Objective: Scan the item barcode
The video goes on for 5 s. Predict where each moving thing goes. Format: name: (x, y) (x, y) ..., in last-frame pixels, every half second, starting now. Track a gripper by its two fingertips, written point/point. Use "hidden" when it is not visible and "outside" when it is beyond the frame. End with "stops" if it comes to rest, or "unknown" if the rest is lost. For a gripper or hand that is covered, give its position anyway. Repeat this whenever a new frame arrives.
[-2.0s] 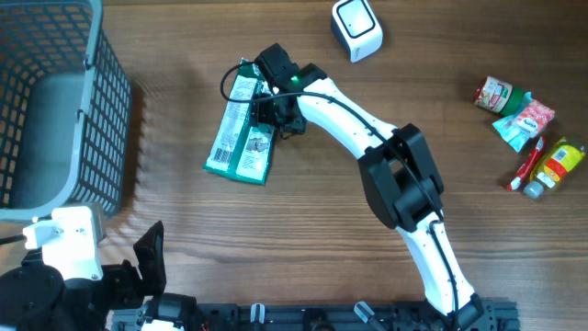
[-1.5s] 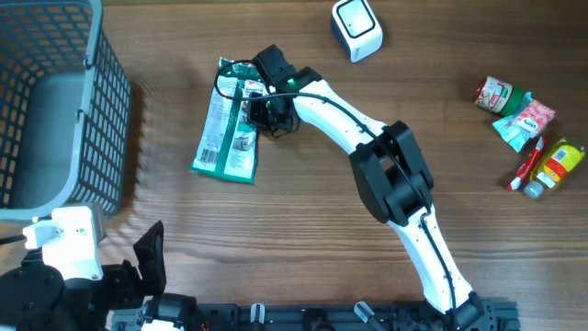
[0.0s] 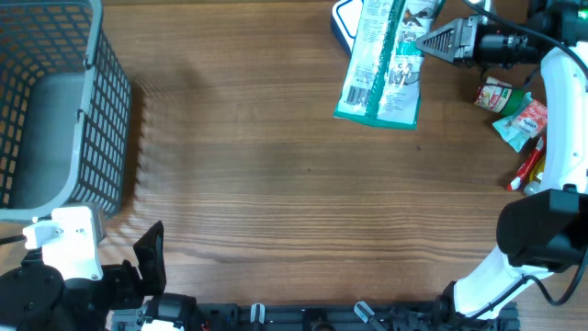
green and white pouch: (387, 55) (383, 42) (379, 18) (379, 6) hidden hidden (379, 2) (355, 6) (340, 7) (332, 11) (326, 15)
robot's right gripper: (416, 44)/(416, 44) (422, 16)/(422, 16) outside outside outside outside outside (338, 8)/(339, 8) (327, 14)/(327, 14) (316, 25)/(317, 24) (318, 31)/(318, 31)

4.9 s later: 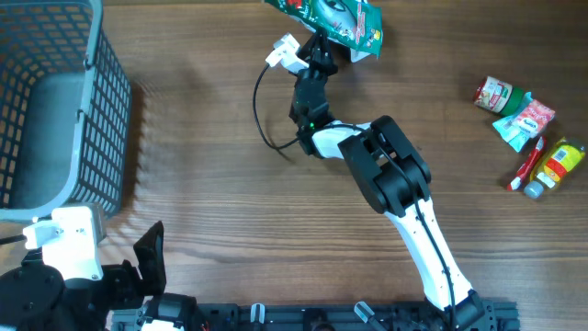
green and white pouch: (327, 15) (322, 17) (323, 18) (324, 18) (336, 17) (425, 6) (495, 54) (546, 106) (545, 114) (543, 121) (543, 122)
robot's right gripper: (320, 30)/(321, 30) (315, 32)/(315, 32) (315, 33)/(315, 32) (315, 33)/(315, 33) (319, 31)/(320, 31) outside (537, 42)/(538, 42) (565, 105)/(582, 121) (434, 69)/(489, 71) (390, 151)/(446, 140) (383, 160)/(437, 149)

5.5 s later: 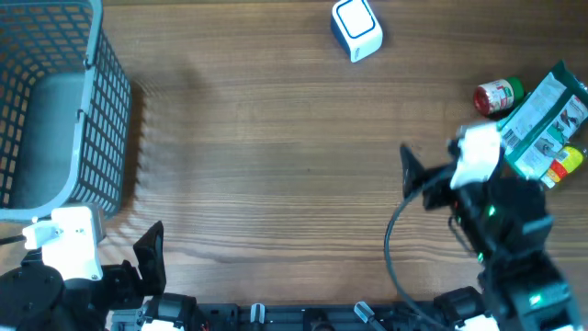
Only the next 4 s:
robot's left gripper: (84, 233)/(155, 228) (84, 233)/(155, 228) (84, 233)/(155, 228) (84, 233)/(155, 228) (82, 181)/(154, 175) (139, 164)/(194, 163) (163, 176)/(211, 176) stops
robot's right gripper: (402, 147)/(457, 133) (391, 190)/(437, 176) (379, 199)/(424, 176) stops

